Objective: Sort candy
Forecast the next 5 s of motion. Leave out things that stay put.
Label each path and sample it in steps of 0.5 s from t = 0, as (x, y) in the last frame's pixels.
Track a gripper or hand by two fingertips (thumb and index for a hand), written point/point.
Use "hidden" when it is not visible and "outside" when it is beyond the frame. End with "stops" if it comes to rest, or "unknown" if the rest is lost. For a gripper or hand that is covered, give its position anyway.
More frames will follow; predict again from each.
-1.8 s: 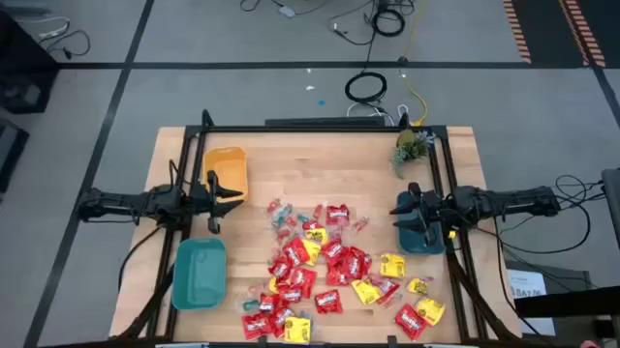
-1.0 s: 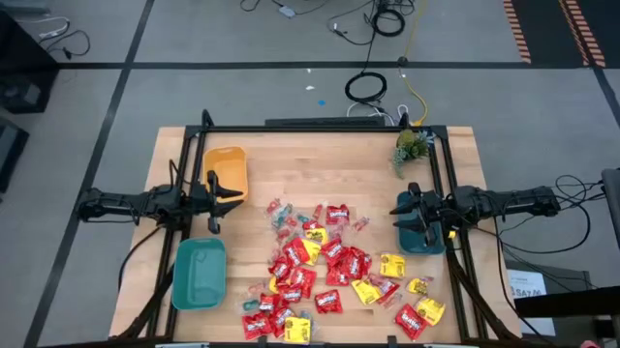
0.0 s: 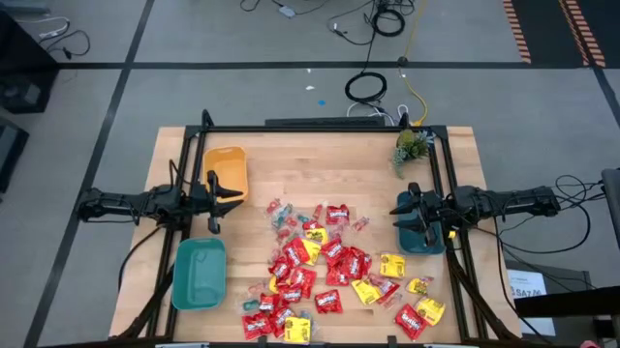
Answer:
robot's left gripper: (244, 195)/(244, 202) (244, 195)/(244, 202) (244, 195)/(244, 202) (243, 194)/(244, 201) (242, 192)/(242, 200) (236, 178)/(237, 185) (221, 165)/(224, 173) (219, 165)/(225, 179) (217, 161)/(223, 173) (231, 172)/(237, 186) (230, 188)/(236, 205)

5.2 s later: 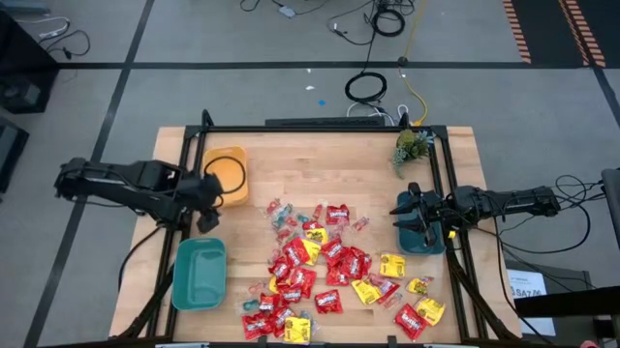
teal green plastic bin: (200, 274) (200, 274) (200, 274) (200, 274) (204, 275) (218, 262) (248, 206) (275, 161) (280, 160) (286, 167) (289, 170)
human hand: outside outside outside outside outside outside outside (252, 339)/(257, 327) (262, 328)/(268, 315) (272, 334)/(278, 322) (276, 336)/(282, 324)
robot's left gripper: (214, 200)/(220, 216) (210, 220)/(214, 236) (216, 228)/(219, 243) (214, 229)/(215, 244) (213, 239)/(213, 239) (216, 233)/(216, 234) (259, 163)/(259, 164) (285, 130)/(285, 131) (289, 136)/(289, 137) (296, 144)/(296, 145) (300, 145)/(299, 146)

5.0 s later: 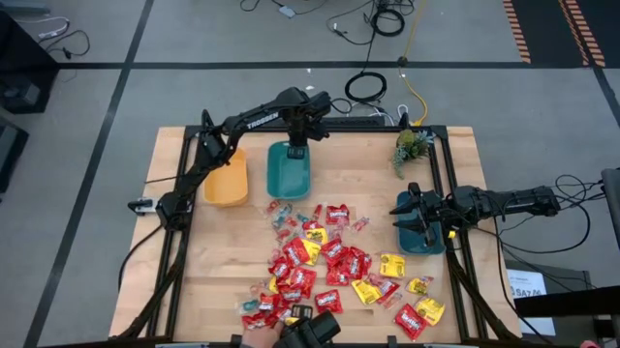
human hand: (276, 336)/(282, 324) (265, 346)/(258, 341) outside outside outside outside outside outside outside outside outside
robot's left gripper: (300, 145)/(299, 146) (301, 142)/(301, 143) (300, 135)/(300, 140) (302, 124)/(302, 129) (307, 134)/(308, 139) (313, 141)/(314, 147) (308, 172)/(310, 177) (276, 192)/(279, 196) (248, 190)/(250, 195) (239, 197)/(240, 203) (240, 199)/(239, 205)
robot's right gripper: (392, 224)/(389, 214) (392, 224)/(389, 214) (392, 224)/(389, 214) (392, 224)/(389, 215) (392, 224)/(389, 214) (392, 224)/(389, 214) (390, 217)/(389, 207) (386, 189)/(389, 179) (373, 169)/(383, 166) (370, 194)/(387, 191) (373, 200)/(395, 199)

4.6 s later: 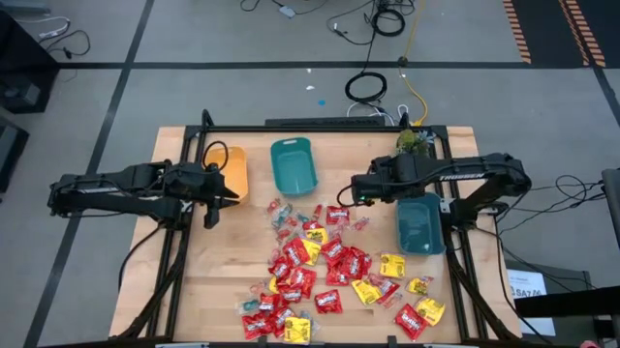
dark blue plastic bin: (420, 223) (421, 223) (422, 223) (423, 223) (422, 224) (414, 216) (397, 189) (367, 153) (356, 154) stops
robot's right gripper: (372, 195)/(391, 192) (370, 203)/(391, 202) (378, 219)/(396, 222) (377, 218)/(391, 220) (392, 227)/(407, 229) (391, 235)/(391, 235) (376, 194)/(376, 194) (346, 163)/(346, 163) (339, 168)/(339, 168) (335, 168)/(343, 166) (346, 164)/(356, 159)

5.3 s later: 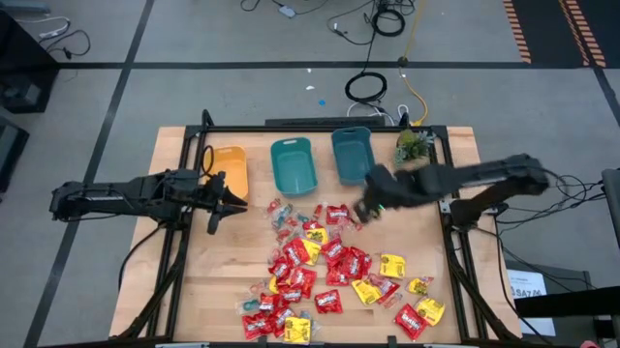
red Skittles packet: (333, 251) (333, 251) (333, 251) (333, 251) (333, 251) (333, 251) (333, 251) (333, 245) (338, 183) (353, 143) (360, 163)
robot's left gripper: (248, 205)/(247, 210) (251, 201)/(251, 207) (253, 203)/(254, 208) (253, 203)/(254, 209) (255, 210)/(255, 215) (258, 222)/(258, 228) stops
robot's right gripper: (363, 201)/(371, 195) (371, 233)/(375, 225) (366, 232)/(371, 225) (359, 223)/(370, 209) (342, 229)/(349, 209) (335, 254)/(337, 233) (337, 257)/(338, 245) (335, 244)/(335, 243) (338, 180)/(338, 179) (356, 145)/(357, 145) (357, 144)/(366, 141)

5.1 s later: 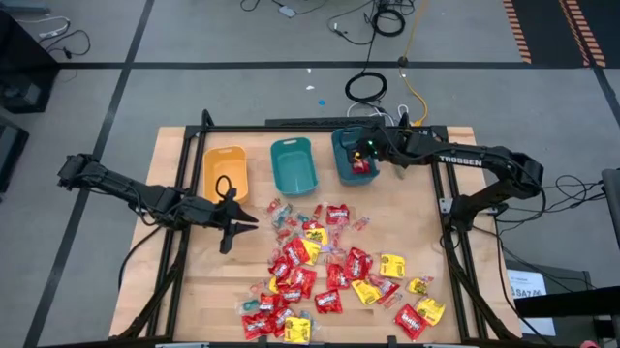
teal green plastic bin: (294, 166) (294, 166) (294, 166) (294, 166) (294, 165) (299, 160) (304, 156) stops
robot's left gripper: (259, 222)/(259, 228) (259, 206)/(261, 215) (259, 206)/(261, 219) (244, 192)/(249, 203) (225, 201)/(231, 212) (222, 198)/(228, 209) stops
robot's right gripper: (357, 144)/(366, 141) (343, 150)/(352, 146) (326, 173)/(331, 164) (302, 182)/(305, 171) (297, 196)/(297, 185) (299, 192)/(299, 186) (302, 184)/(302, 184) (307, 181)/(307, 181) (307, 183)/(307, 181) (309, 180)/(310, 174) (315, 174)/(316, 169)

